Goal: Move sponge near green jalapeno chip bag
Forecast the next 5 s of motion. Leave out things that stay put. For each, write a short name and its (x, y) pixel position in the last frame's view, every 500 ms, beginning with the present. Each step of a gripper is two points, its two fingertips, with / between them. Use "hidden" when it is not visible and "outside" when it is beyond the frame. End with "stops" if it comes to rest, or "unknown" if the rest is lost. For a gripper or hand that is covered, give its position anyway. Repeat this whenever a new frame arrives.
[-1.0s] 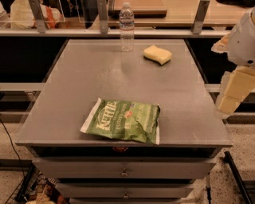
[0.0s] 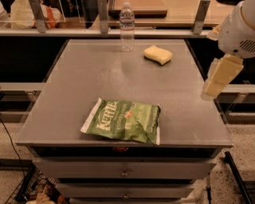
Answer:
robot gripper: (206, 98)/(208, 36) (191, 77)/(195, 29) (178, 72)/(184, 34) (169, 70)/(178, 38) (167, 70)/(177, 37) (161, 68)/(172, 39) (155, 66)/(167, 41) (150, 65)/(164, 43) (149, 65)/(162, 46) (150, 64)/(158, 49) (150, 63)/(155, 52)

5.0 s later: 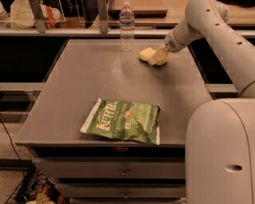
yellow sponge: (153, 57) (153, 51) (153, 44) (147, 47) (145, 51) (144, 53) (140, 63) (133, 75) (123, 83) (117, 84) (120, 85)
robot gripper: (150, 63)/(155, 52) (151, 58)/(156, 46) (152, 51)/(156, 39) (149, 55)/(151, 42) (147, 60)/(148, 46) (147, 62)/(146, 47) (145, 72)/(141, 56) (140, 83)/(132, 66) (133, 90)/(122, 73) (127, 91)/(115, 73) (128, 91)/(110, 62)

